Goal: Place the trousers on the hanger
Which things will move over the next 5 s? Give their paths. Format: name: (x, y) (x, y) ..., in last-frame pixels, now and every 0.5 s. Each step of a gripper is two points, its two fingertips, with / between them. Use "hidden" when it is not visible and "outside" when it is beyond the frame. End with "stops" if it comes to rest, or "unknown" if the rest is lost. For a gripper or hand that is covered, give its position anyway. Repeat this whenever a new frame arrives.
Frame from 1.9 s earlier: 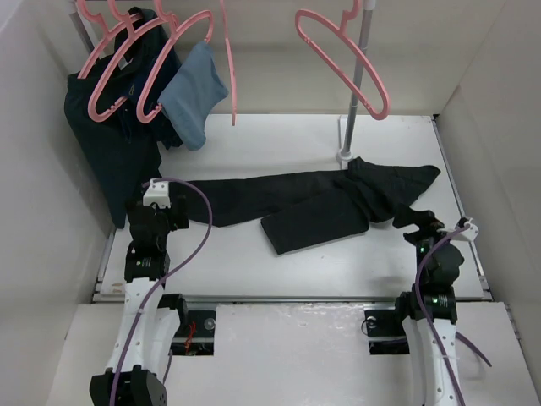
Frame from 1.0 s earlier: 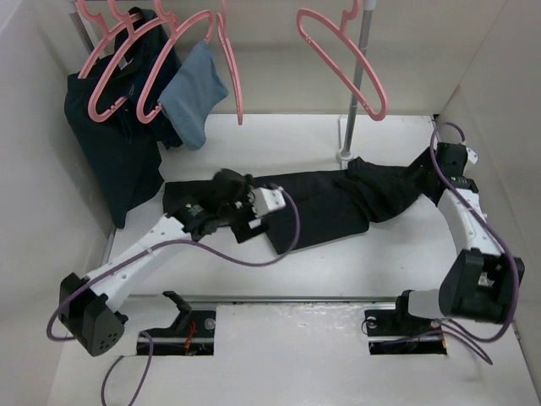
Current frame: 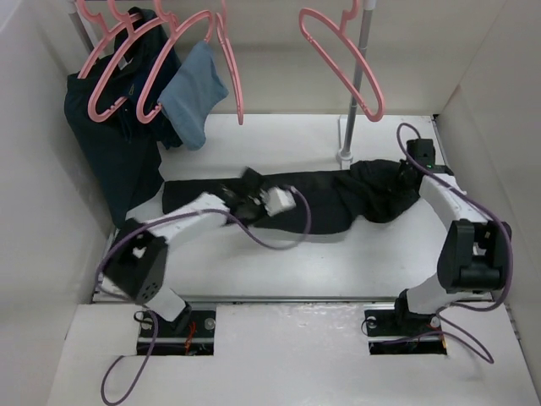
black trousers: (304, 196) (304, 214) (300, 222) (298, 222) (299, 221) (303, 203) (304, 213) (304, 217) (302, 217) (302, 218) (303, 225)
robot's left gripper: (253, 217)/(253, 219) (152, 219)/(153, 220) (140, 237)/(159, 255) (142, 212)/(169, 221) (163, 234)/(164, 235) (127, 180)/(131, 181) (168, 233)/(192, 243) (186, 226)/(188, 227) (169, 199)/(171, 200) (130, 195)/(132, 195) (133, 254)/(134, 254)
robot's right gripper: (394, 192)/(394, 192) (426, 191)/(436, 216) (433, 183)/(449, 208) (384, 171)/(406, 183) (394, 177)/(394, 177) (441, 130)/(441, 130) (420, 175)/(420, 175) (425, 178)/(425, 179) (418, 160)/(418, 160) (445, 212)/(444, 219) (460, 234)/(449, 262)

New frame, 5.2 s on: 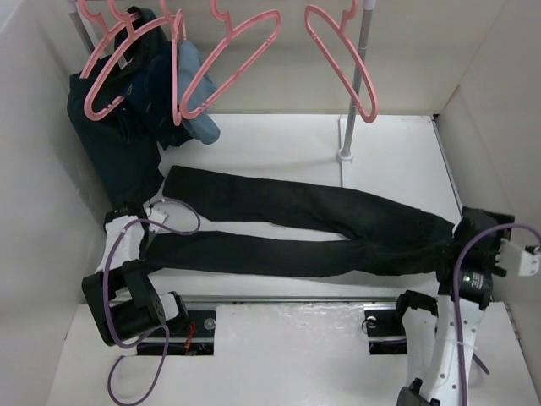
black trousers: (304, 229) (309, 236) (310, 238) (308, 239) (304, 240) (304, 240) (304, 240) (303, 239) (302, 237) (309, 212) (298, 226)
robot's left gripper: (128, 261)/(130, 262) (116, 287)/(129, 295) (111, 223)/(130, 233) (145, 244)/(146, 244) (135, 212)/(142, 215) (175, 183)/(192, 191) (173, 173)/(198, 178) (174, 167)/(190, 168) (179, 168)/(180, 168) (152, 149)/(153, 149) (152, 197)/(153, 197)
robot's right gripper: (483, 211)/(479, 242) (446, 192)/(457, 210) (411, 219)/(420, 231) (407, 216)/(412, 223) (411, 191)/(414, 194) (429, 180)/(447, 201) (423, 200)/(442, 219) (429, 201)/(440, 210) (435, 200)/(435, 200) (457, 146)/(457, 146) (435, 178)/(435, 178)

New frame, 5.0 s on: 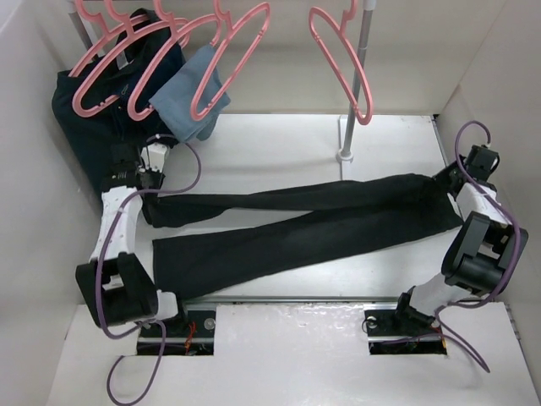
black trousers: (298, 227) (296, 235) (294, 234) (297, 235) (300, 241) (298, 241) (298, 237) (298, 224) stops
robot's left gripper: (151, 196)/(152, 196) (152, 244)/(153, 244) (143, 231)/(144, 232) (149, 257)/(150, 257) (135, 271)/(151, 287) (147, 233)/(162, 244) (175, 249)/(186, 261) (164, 199)/(180, 209) (135, 238)/(154, 246) (162, 246)/(171, 256) (161, 211)/(163, 212)
robot's right gripper: (436, 177)/(436, 177) (444, 202)/(444, 202) (437, 200)/(437, 200) (444, 199)/(444, 199) (453, 206)/(457, 229) (411, 183)/(424, 195) (398, 204)/(407, 212) (400, 200)/(409, 208) (403, 196)/(413, 204) (397, 194)/(412, 204) (392, 193)/(408, 203)

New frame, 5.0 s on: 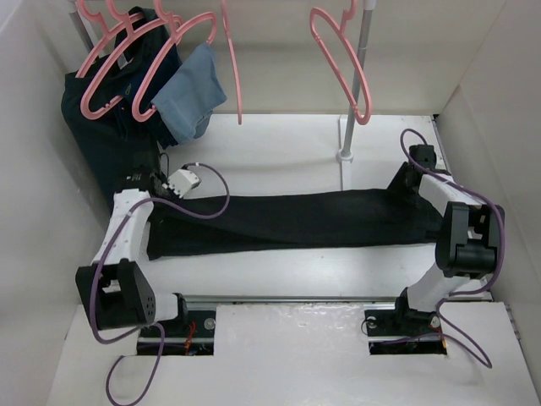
robot's left gripper: (161, 213)/(162, 215) (161, 207)/(162, 208) (154, 251)/(159, 277) (143, 192)/(154, 201) (155, 225)/(169, 232) (161, 206)/(162, 206) (176, 234)/(186, 246) (128, 198)/(145, 203) (167, 226)/(184, 236) (172, 229)/(188, 240) (161, 231)/(162, 232)
robot's right gripper: (393, 194)/(409, 203) (388, 196)/(404, 205) (387, 197)/(403, 206) (386, 195)/(402, 204) (377, 194)/(393, 202) (370, 190)/(387, 196) (347, 191)/(367, 191) (309, 190)/(330, 185) (311, 197)/(329, 196) (324, 206)/(342, 209) (328, 206)/(344, 211)

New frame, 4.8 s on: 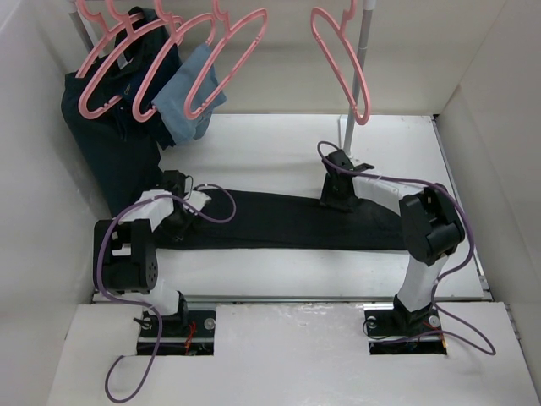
black trousers: (298, 222) (298, 222) (298, 222) (298, 222) (300, 222) (301, 221) (301, 221) (301, 221) (300, 219) (294, 214) (314, 222)
robot's left gripper: (175, 240)/(176, 240) (139, 224)/(140, 225) (138, 241)/(146, 259) (142, 188)/(153, 199) (161, 210)/(175, 218) (157, 208)/(173, 214) (156, 209)/(172, 214) (156, 209)/(172, 214) (156, 209)/(172, 214) (158, 210)/(175, 215) (166, 219)/(183, 224)
robot's right gripper: (328, 207)/(344, 211) (328, 206)/(344, 211) (327, 205)/(346, 211) (337, 198)/(356, 205) (398, 200)/(416, 222) (417, 235)/(424, 264) (416, 231)/(422, 258) (436, 221)/(437, 251) (423, 235)/(424, 239) (442, 211)/(443, 213) (466, 184)/(467, 186)

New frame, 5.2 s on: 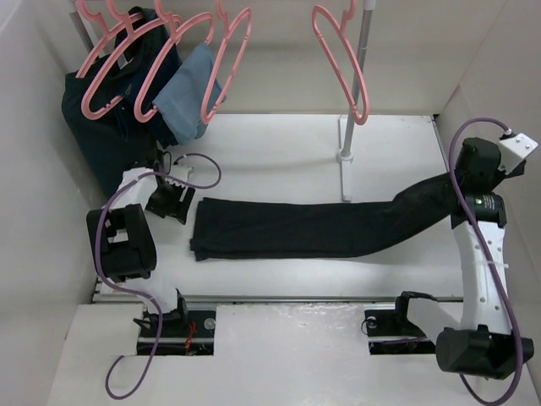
black trousers: (323, 227) (310, 228) (287, 228) (279, 233) (273, 238) (271, 241) (270, 242) (269, 242) (267, 239) (267, 234) (267, 233)
robot's left gripper: (167, 217)/(185, 222) (193, 226)/(209, 233) (193, 226)/(208, 233) (193, 226)/(208, 231) (196, 226)/(202, 228) (168, 225)/(186, 227) (178, 207)/(196, 216) (196, 239)/(198, 240) (193, 244)/(194, 245) (186, 237)/(198, 245) (156, 204)/(184, 225)
robot's right gripper: (484, 177)/(486, 178) (347, 161)/(349, 161) (266, 191)/(268, 191) (243, 211)/(245, 210) (227, 227)/(228, 226) (204, 273)/(218, 247) (239, 249)/(262, 229) (337, 235)/(361, 246) (333, 236)/(344, 241) (334, 211)/(344, 217) (373, 175)/(396, 185)

